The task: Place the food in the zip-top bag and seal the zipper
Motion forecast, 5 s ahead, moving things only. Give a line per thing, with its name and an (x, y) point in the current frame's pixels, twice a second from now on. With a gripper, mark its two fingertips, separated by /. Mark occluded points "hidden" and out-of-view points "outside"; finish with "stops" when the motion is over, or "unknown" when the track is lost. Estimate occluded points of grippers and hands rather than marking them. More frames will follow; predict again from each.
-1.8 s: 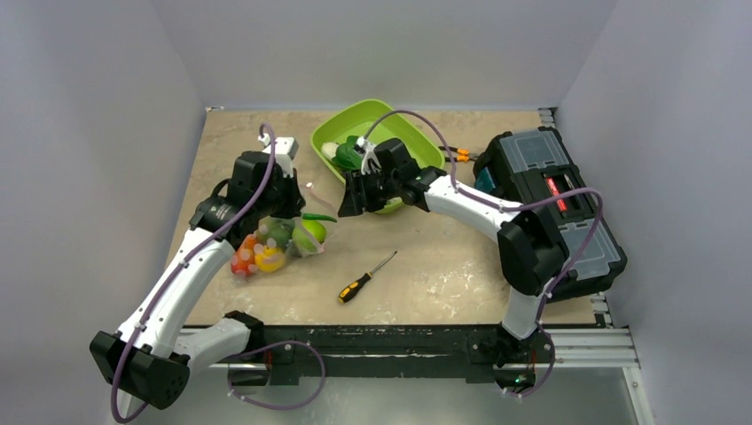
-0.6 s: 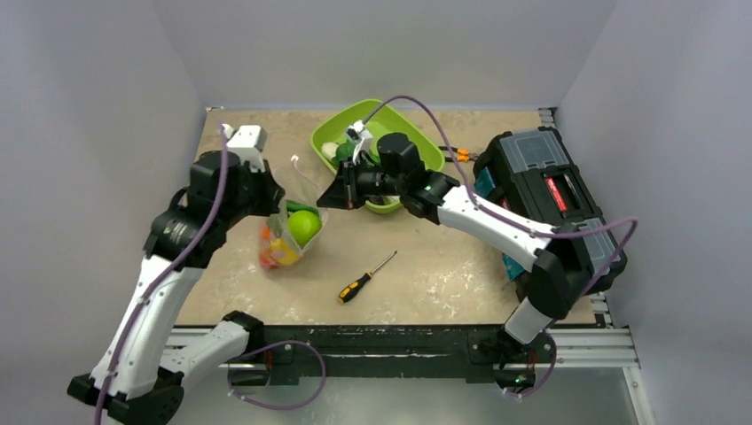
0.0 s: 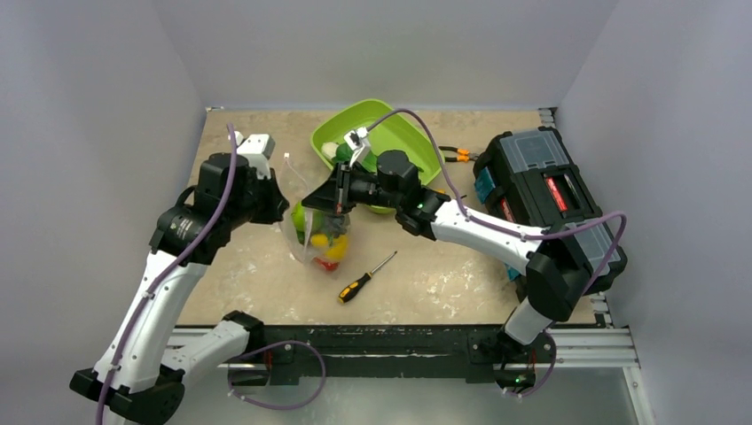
clear zip-top bag with toy food: (315, 225) (301, 230) (304, 232) (308, 234) (309, 240) (305, 242) (307, 239) (306, 239) (300, 243) stops
robot's left gripper: (288, 204)/(288, 204) (297, 196)/(297, 196) (292, 206)/(304, 202) (273, 204)/(296, 197) (279, 190)/(305, 179) (294, 183)/(301, 181) (302, 180)/(302, 180) (306, 188)/(306, 188) (306, 190)/(306, 190) (310, 197)/(310, 197) (311, 199)/(311, 199)
robot's right gripper: (303, 203)/(303, 203) (297, 199)/(297, 199) (298, 204)/(298, 204) (300, 203)/(300, 203) (299, 207)/(299, 207) (288, 217)/(288, 217) (290, 214)/(302, 197) (332, 206)/(336, 173) (324, 202)/(319, 176) (315, 205)/(312, 193) (317, 204)/(315, 199)

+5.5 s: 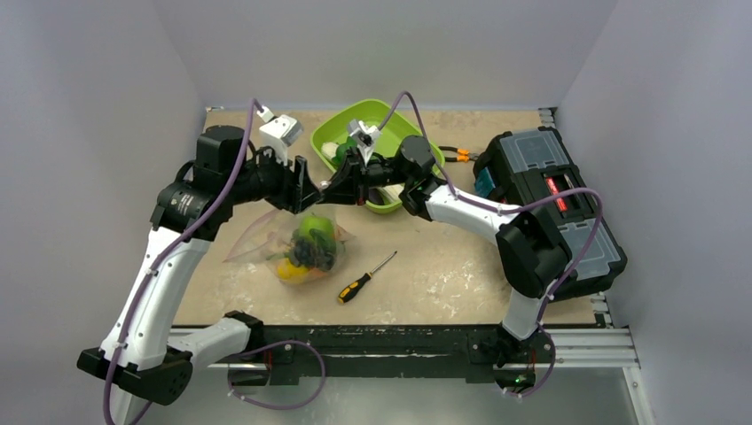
clear zip-top bag with toy food: (296, 244) (298, 245) (300, 245) (300, 245) (301, 245) (302, 246) (305, 242) (327, 220) (331, 226) stops
robot's left gripper: (308, 186)/(322, 195) (326, 176)/(334, 182) (322, 183)/(329, 188) (323, 185)/(324, 187) (324, 188)/(325, 189) (316, 191)/(318, 192) (305, 199)/(318, 207) (301, 199)/(306, 202) (301, 195)/(301, 195) (306, 205)/(306, 205) (311, 208)/(311, 208)
robot's right gripper: (317, 202)/(317, 202) (318, 205)/(318, 205) (318, 205)/(318, 205) (317, 202)/(317, 202) (320, 201)/(320, 201) (320, 197)/(320, 197) (321, 191)/(321, 191) (321, 180)/(321, 180) (311, 188)/(311, 188) (305, 193)/(310, 180) (318, 202)/(319, 193)

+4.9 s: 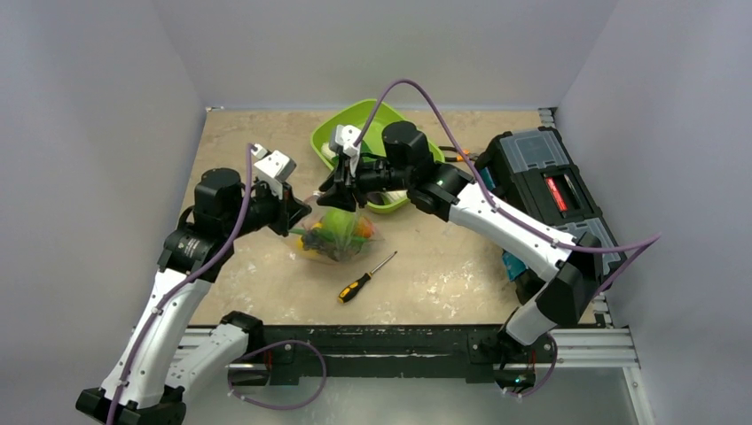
robot's right gripper: (318, 201)/(319, 192) (316, 196)/(317, 189) (313, 201)/(313, 193) (313, 200)/(314, 193) (312, 202)/(312, 202) (308, 208)/(307, 207) (311, 220)/(311, 220) (314, 219)/(313, 210) (320, 213)/(321, 201) (315, 211)/(316, 205) (318, 210)/(318, 208)

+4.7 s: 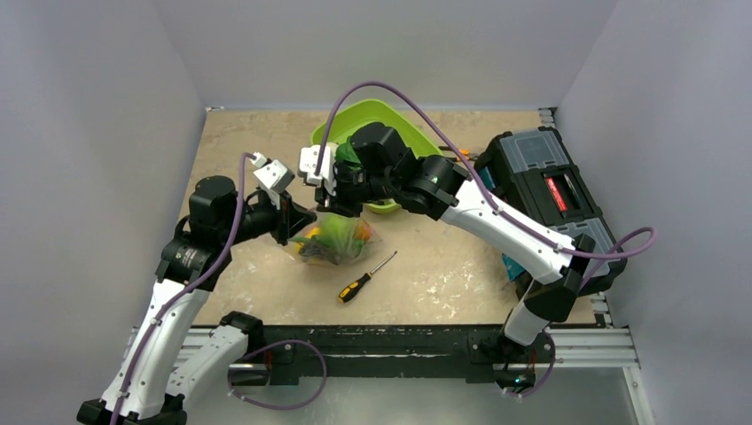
robot's right gripper: (317, 208)/(317, 205) (316, 210)/(316, 209) (313, 213)/(313, 212) (305, 218)/(304, 216) (319, 238)/(318, 214) (322, 215)/(322, 212) (330, 207)/(330, 207) (332, 212)/(332, 205) (320, 214)/(324, 191) (320, 197)/(321, 192) (318, 203)/(319, 200)

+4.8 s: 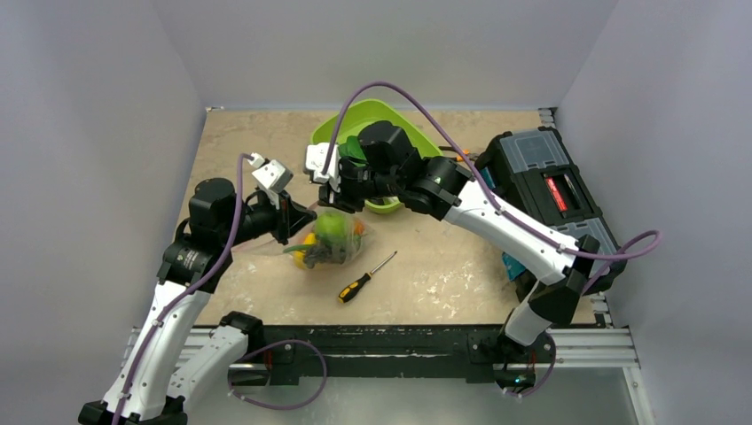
robot's left gripper: (316, 214)/(316, 214) (318, 216)/(318, 216) (317, 219)/(317, 219) (316, 222)/(316, 222) (318, 233)/(318, 233) (317, 224)/(317, 224) (318, 219)/(318, 219) (318, 219)/(320, 221) (326, 205)/(330, 212) (327, 207)/(331, 215) (320, 198)/(329, 209)
robot's right gripper: (318, 203)/(319, 195) (320, 207)/(320, 207) (313, 215)/(313, 215) (306, 217)/(306, 216) (306, 229)/(306, 228) (324, 250)/(316, 221) (332, 220)/(332, 203) (329, 207)/(329, 207) stops

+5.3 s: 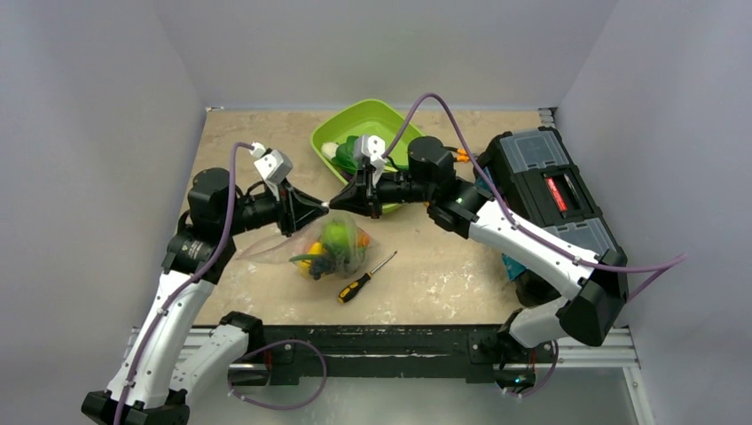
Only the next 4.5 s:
clear zip-top bag with toy food: (320, 244) (319, 241) (317, 240) (316, 241) (315, 242) (315, 244) (318, 239) (322, 233) (320, 231) (314, 229)
robot's left gripper: (326, 206)/(327, 208) (321, 203)/(321, 204) (308, 211)/(308, 211) (306, 214)/(307, 214) (309, 212)/(310, 213) (310, 212)/(311, 213) (309, 211)/(310, 211) (305, 212)/(306, 212) (284, 223)/(285, 223) (253, 238)/(255, 238)
robot's right gripper: (330, 205)/(330, 205) (329, 197)/(329, 197) (353, 169)/(353, 169) (333, 195)/(336, 178) (326, 206)/(323, 194) (316, 208)/(315, 203) (316, 201)/(316, 201) (341, 182)/(341, 182) (350, 175)/(350, 175) (349, 173)/(349, 173)

